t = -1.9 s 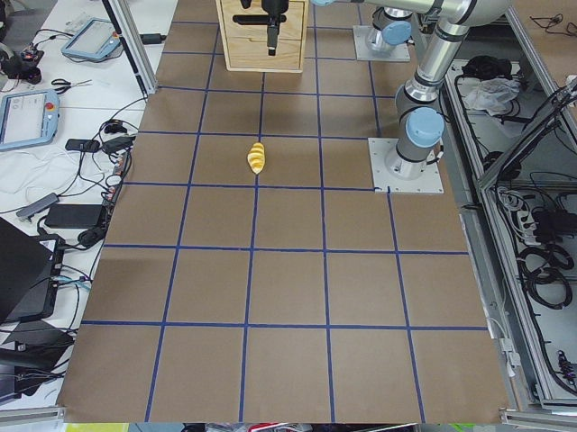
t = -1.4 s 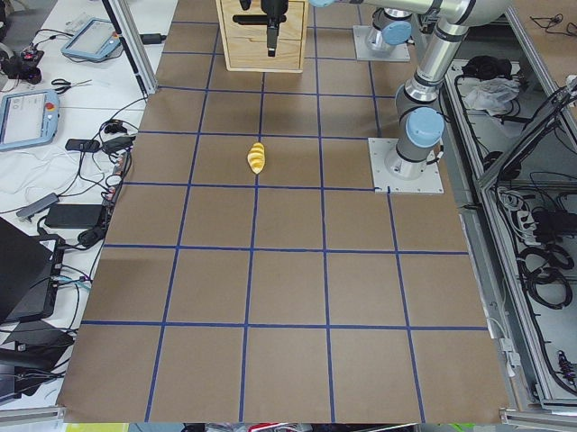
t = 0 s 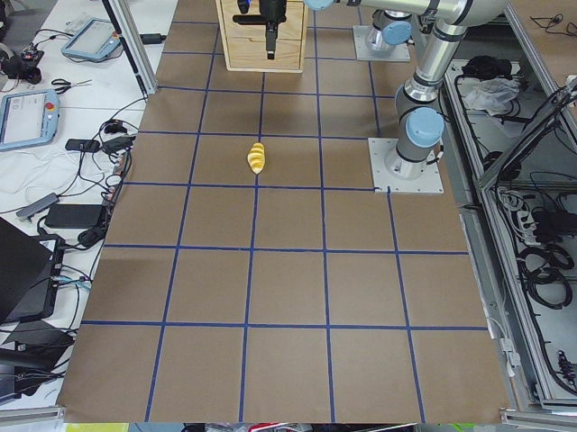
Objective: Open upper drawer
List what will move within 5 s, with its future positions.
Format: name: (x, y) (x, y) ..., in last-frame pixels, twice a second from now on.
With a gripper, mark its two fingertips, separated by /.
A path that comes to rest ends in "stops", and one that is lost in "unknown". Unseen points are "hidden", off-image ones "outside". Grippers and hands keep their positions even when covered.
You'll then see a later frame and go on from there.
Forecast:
robot's left gripper: (271, 60)/(272, 42) (270, 60)/(272, 42) (270, 60)/(272, 41) (260, 51)/(259, 30) (257, 42)/(256, 20) stops

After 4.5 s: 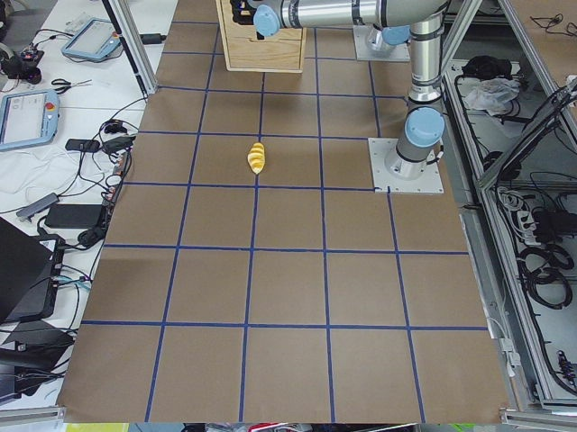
wooden upper drawer with black handle: (261, 17) (261, 17) (261, 17) (261, 18) (261, 20) (261, 22) (261, 24) (261, 28) (261, 31) (261, 33) (261, 35)
robot's left gripper: (262, 40)/(261, 18) (261, 40)/(260, 18) (261, 44)/(260, 22) (260, 47)/(260, 26) (259, 51)/(260, 31) (259, 55)/(261, 35) (257, 58)/(258, 39) (259, 65)/(260, 45) (259, 69)/(260, 49) (260, 72)/(259, 52) (260, 75)/(259, 55)

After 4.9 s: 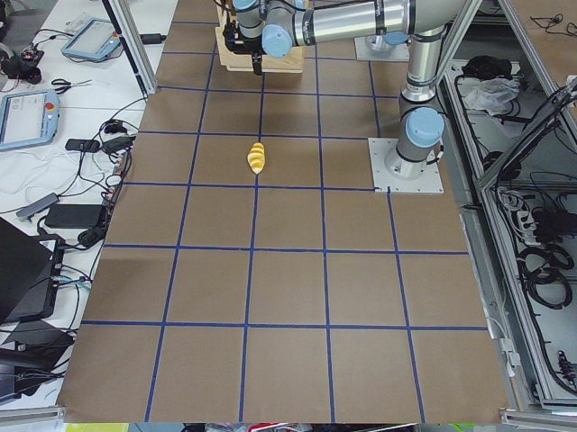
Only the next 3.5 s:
robot's left gripper: (260, 74)/(259, 54) (260, 77)/(259, 56) (262, 76)/(260, 55) (266, 79)/(264, 59) (273, 71)/(272, 53) (271, 63)/(272, 46) (266, 63)/(267, 46) (265, 64)/(268, 47)

